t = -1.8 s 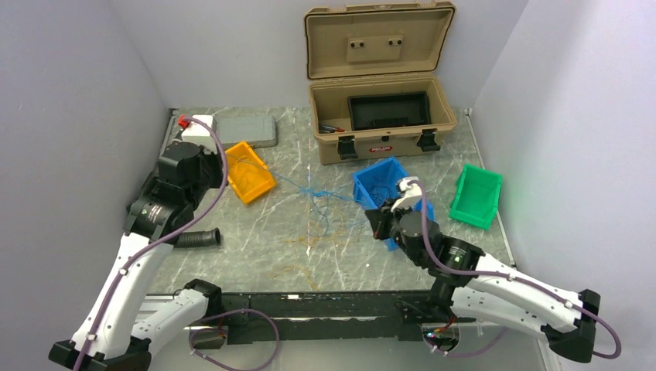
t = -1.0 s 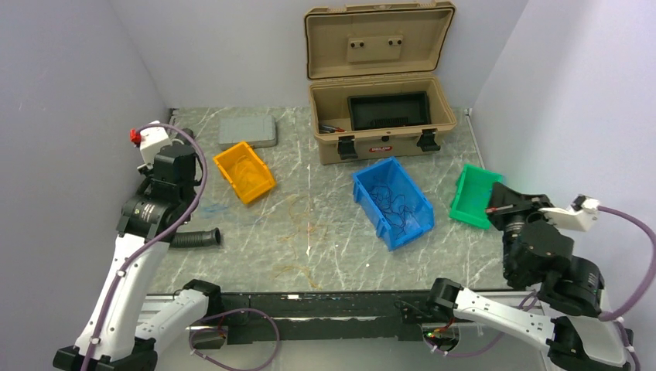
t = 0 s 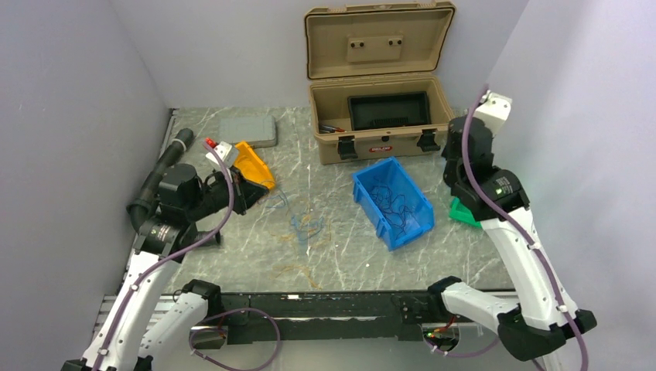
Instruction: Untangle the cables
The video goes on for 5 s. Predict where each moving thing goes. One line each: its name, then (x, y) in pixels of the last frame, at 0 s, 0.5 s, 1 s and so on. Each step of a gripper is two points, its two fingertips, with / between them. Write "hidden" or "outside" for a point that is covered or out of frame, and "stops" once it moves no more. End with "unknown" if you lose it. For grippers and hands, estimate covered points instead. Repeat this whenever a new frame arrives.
thin blue cable: hidden hidden (481, 150) (480, 160) (478, 177) (475, 190) (474, 194) stops
robot's left gripper: (268, 189)/(268, 189) (278, 202)/(278, 202) (276, 203)/(276, 203) (276, 203)/(276, 203) (279, 205)/(279, 205) (282, 207)/(282, 207) stops
robot's right gripper: (464, 138)/(464, 139) (485, 148)/(486, 148) (494, 147)/(494, 147) (520, 118)/(520, 118) (503, 150)/(504, 151) (486, 175)/(487, 175) (482, 170)/(483, 170) (483, 157)/(483, 157) (479, 193)/(479, 193) (474, 199)/(480, 205) (475, 168)/(492, 186)

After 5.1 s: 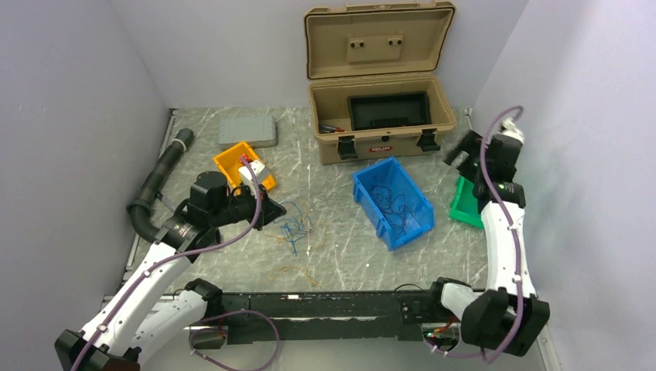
thin blue cable: (291, 222) (293, 218) (296, 213) (301, 197) (309, 162) (320, 148) (373, 149) (451, 155) (472, 146) (424, 104) (454, 126)
thin blue cable: (293, 233) (295, 231) (296, 229) (303, 218) (311, 195) (306, 189) (333, 195) (391, 204) (437, 235) (411, 260) (411, 260)
thin orange cable: (301, 232) (301, 232) (301, 233) (309, 223) (326, 200) (324, 201) (342, 205) (387, 208) (416, 245) (422, 255) (422, 255)
thin orange cable: (297, 274) (297, 274) (297, 274) (304, 270) (310, 257) (299, 246) (301, 241) (305, 240) (350, 241) (342, 249) (338, 252)
robot's left gripper: (286, 210)/(286, 210) (285, 176)/(285, 176) (289, 177)/(289, 177) (273, 172)/(293, 191) (282, 196)/(301, 207) (310, 204)/(310, 204) (299, 191)/(299, 191) (267, 199)/(268, 199) (271, 199)/(292, 204) (323, 210)/(339, 227) (339, 224)/(355, 240)
robot's right gripper: (448, 154)/(472, 169) (331, 187)/(347, 166) (289, 208)/(298, 186) (299, 172)/(299, 171) (307, 144)/(307, 144) (318, 128)/(318, 128) (392, 130)/(393, 130) (485, 124)/(486, 124) (490, 104)/(490, 104) (464, 64)/(465, 64) (485, 90)/(485, 90)

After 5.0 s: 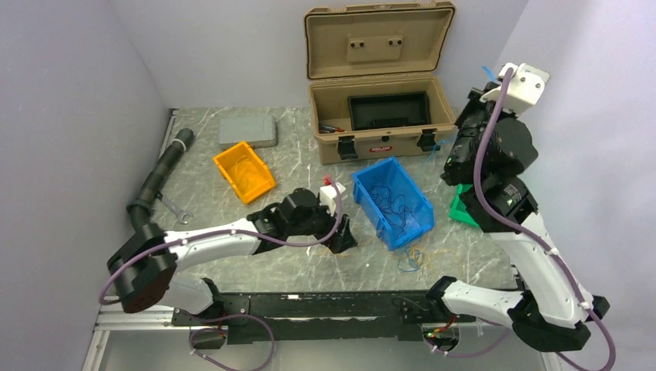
thin blue cable: (459, 128) (474, 148) (483, 156) (487, 155) (483, 171) (474, 192) (470, 195) stops
thin blue cable: (411, 260) (411, 260) (411, 260) (409, 260) (407, 261) (404, 262) (401, 262) (399, 263) (368, 253) (336, 242) (313, 234)
thin orange cable: (422, 255) (422, 255) (422, 255) (422, 255) (421, 256) (418, 258) (413, 260) (408, 262) (376, 249) (343, 234) (320, 226)
thin orange cable: (338, 252) (338, 252) (338, 255) (338, 260) (338, 261) (338, 261) (337, 261) (336, 261) (324, 245) (312, 227) (300, 215)
robot's left gripper: (341, 226)/(357, 243) (359, 232)/(372, 244) (368, 242)/(368, 242) (367, 237)/(367, 237) (362, 237)/(362, 237) (360, 236)/(360, 236) (358, 235)/(358, 235) (354, 234)/(354, 234) (349, 230)/(349, 230) (339, 200)/(339, 200) (309, 181)/(309, 181)
robot's right gripper: (491, 93)/(492, 93) (514, 130)/(514, 130) (518, 141)/(518, 142) (540, 122)/(540, 122) (534, 141)/(534, 141) (503, 171)/(503, 171) (480, 192)/(480, 193) (474, 192)/(485, 200) (475, 174)/(489, 184) (393, 155)/(413, 156) (329, 226)/(345, 217)

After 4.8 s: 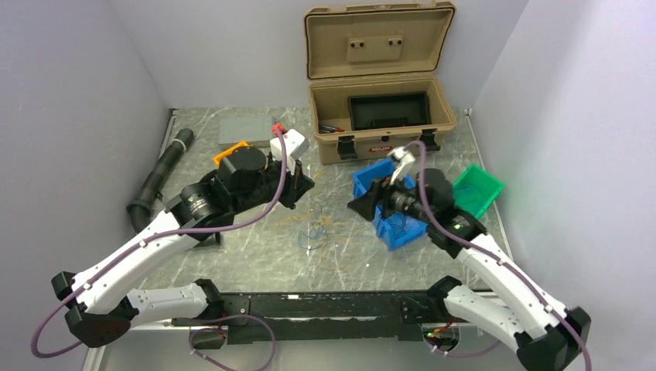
thin blue cable: (314, 235) (311, 234) (311, 233) (311, 231) (311, 231) (314, 224) (330, 204) (363, 202) (423, 188) (441, 176) (446, 146)
thin orange cable: (320, 224) (320, 228) (320, 228) (320, 228) (320, 228) (321, 221) (334, 197) (376, 201) stops
thin orange cable: (303, 215) (293, 215) (289, 215) (287, 215) (284, 217) (268, 211) (247, 188) (261, 204) (261, 209) (270, 212) (280, 213)
robot's left gripper: (314, 183)/(314, 183) (303, 178)/(303, 178) (299, 179)/(299, 179) (300, 178)/(300, 178) (301, 179)/(301, 179) (272, 171)/(272, 171) (221, 171)/(221, 171) (185, 187)/(185, 187) (169, 193)/(169, 193) (198, 186)/(213, 183) (276, 185)/(299, 199)
robot's right gripper: (348, 203)/(363, 196) (308, 242)/(325, 235) (310, 228)/(323, 226) (318, 225)/(326, 224) (319, 230)/(327, 230) (328, 222)/(328, 222) (387, 191)/(387, 191) (460, 173)/(461, 173) (500, 159)/(500, 159) (512, 151)/(513, 152) (454, 117)/(454, 117)

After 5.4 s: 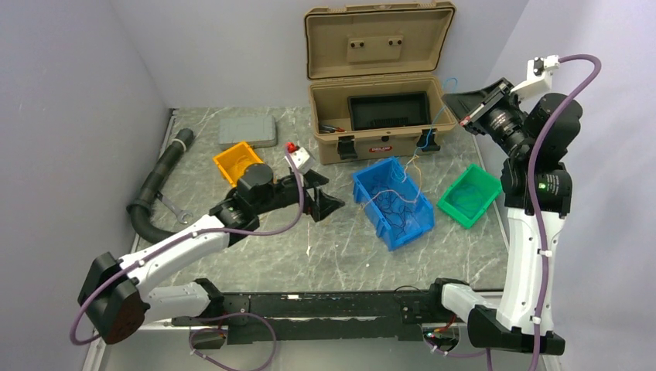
thin blue cable: (430, 131) (419, 125) (425, 116) (429, 109) (438, 108) (451, 126) (453, 156) (472, 156) (477, 152) (487, 146) (495, 144)
thin orange cable: (390, 188) (390, 180) (394, 173) (402, 163) (391, 160) (347, 166) (284, 212) stops
thin orange cable: (282, 213) (282, 213) (282, 213) (282, 213) (282, 213) (281, 213) (268, 215) stops
robot's left gripper: (329, 181)/(344, 202) (358, 192)/(368, 215) (362, 197)/(374, 216) (382, 181)/(394, 200) (378, 195)/(378, 195) (300, 177)/(300, 177) (245, 188)/(245, 188) (246, 177)/(246, 177) (251, 179)/(251, 179) (258, 177)/(258, 177) (266, 178)/(266, 178)
robot's right gripper: (445, 95)/(446, 95) (449, 74)/(449, 74) (458, 61)/(458, 61) (462, 47)/(462, 48) (476, 38)/(476, 38) (505, 95)/(506, 95) (542, 120)/(542, 120) (543, 117)/(543, 118) (546, 108)/(547, 109) (558, 96)/(559, 96) (560, 99)/(560, 99)

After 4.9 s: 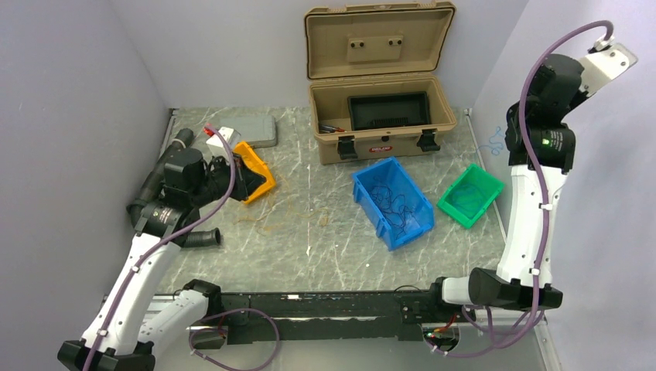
thin blue cable: (496, 141) (483, 164) (471, 187) (469, 191) stops
thin orange cable: (266, 219) (268, 216) (269, 212) (267, 213) (265, 213) (260, 208) (247, 195) (235, 182) (229, 175) (226, 176) (238, 175)
robot's left gripper: (265, 178)/(265, 178) (268, 179)/(268, 179) (269, 181)/(269, 181) (270, 181)/(270, 181) (268, 182)/(268, 182) (257, 162)/(257, 162) (229, 139)/(229, 139) (216, 127)/(216, 127) (213, 143)/(213, 143) (200, 154)/(200, 154) (219, 163)/(219, 163)
robot's right gripper: (564, 93)/(564, 94) (532, 130)/(532, 131) (501, 172)/(501, 172) (472, 201)/(472, 201) (470, 192)/(482, 204) (442, 148)/(469, 164) (367, 151)/(393, 151) (347, 162)/(373, 159) stops

